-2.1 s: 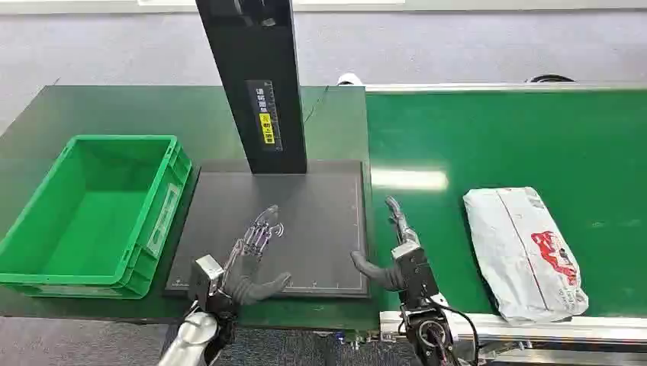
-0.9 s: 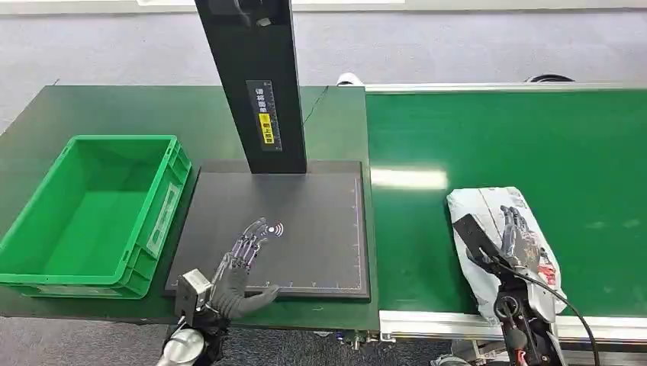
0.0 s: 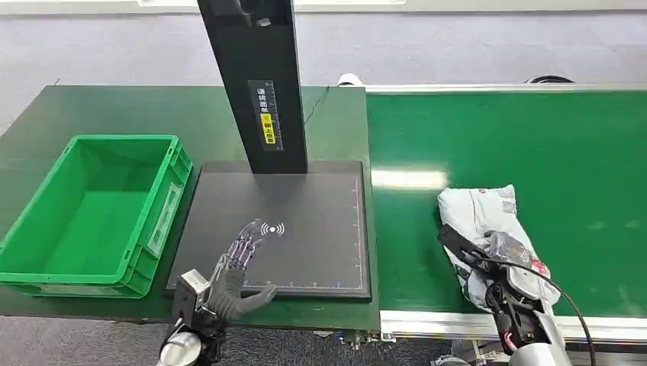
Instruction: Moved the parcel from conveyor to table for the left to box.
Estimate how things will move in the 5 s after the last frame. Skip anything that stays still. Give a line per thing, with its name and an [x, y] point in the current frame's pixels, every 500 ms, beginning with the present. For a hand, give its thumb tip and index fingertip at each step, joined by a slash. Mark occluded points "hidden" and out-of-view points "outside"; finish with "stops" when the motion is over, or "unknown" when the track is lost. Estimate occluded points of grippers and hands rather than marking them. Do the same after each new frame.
white plastic parcel with red print: [494, 249] [490, 247] [484, 233] [453, 197] [374, 217] [307, 236] [290, 250] [291, 247] [301, 242] [302, 239] [314, 249]
left robot hand: [274, 288]/[262, 225] [270, 288]/[255, 224] [265, 290]/[249, 225] [263, 287]/[245, 223] [259, 278]/[239, 215] [255, 270]/[232, 209] [251, 271]/[228, 209] [253, 270]/[231, 209] [260, 274]/[241, 207] [263, 275]/[245, 206] [277, 288]/[262, 216]
right robot hand: [468, 250]/[487, 233] [461, 244]/[479, 228] [460, 228]/[477, 207] [441, 216]/[455, 193] [370, 244]/[369, 218] [307, 269]/[294, 243] [282, 281]/[265, 261] [281, 277]/[263, 243] [299, 259]/[300, 186] [317, 244]/[333, 174] [343, 230]/[375, 164]

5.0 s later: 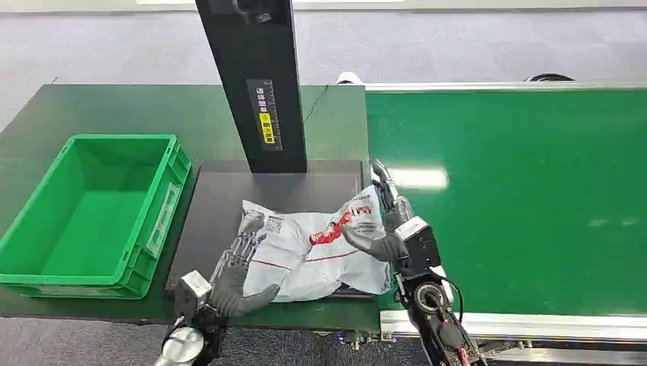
white plastic parcel with red print: [314, 249] [319, 250] [321, 250] [317, 248] [310, 249] [299, 245] [269, 219] [228, 193] [180, 176] [137, 174] [126, 194]
white plastic parcel with red print: hidden hidden hidden hidden hidden hidden hidden [645, 217] [643, 224] [641, 232] [639, 237]
left robot hand: [277, 288]/[262, 216] [311, 313]/[321, 249] [308, 294]/[327, 254] [300, 278]/[311, 254] [287, 269]/[289, 243] [266, 261]/[266, 231] [225, 244]/[230, 211] [191, 216]/[183, 190] [148, 197]/[135, 178] [104, 197]/[88, 182] [107, 207]/[86, 197]
right robot hand: [343, 230]/[375, 164] [337, 245]/[364, 180] [331, 256]/[357, 193] [334, 260]/[361, 197] [337, 260]/[365, 198] [340, 259]/[369, 197] [344, 258]/[375, 196] [350, 261]/[380, 198] [356, 261]/[388, 199] stops

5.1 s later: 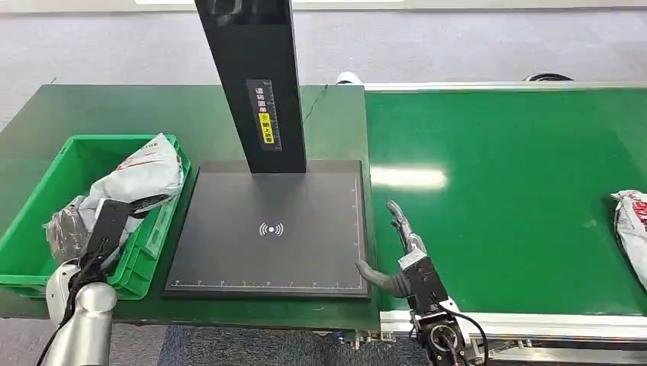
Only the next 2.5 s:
white plastic parcel with red print: [639, 239] [637, 242] [634, 246] [632, 250] [628, 254] [625, 256]
left robot hand: [107, 209]/[85, 200] [104, 208]/[58, 195] [102, 207]/[32, 189] [99, 205]/[5, 184] [169, 246]/[134, 169] [254, 269]/[255, 209]

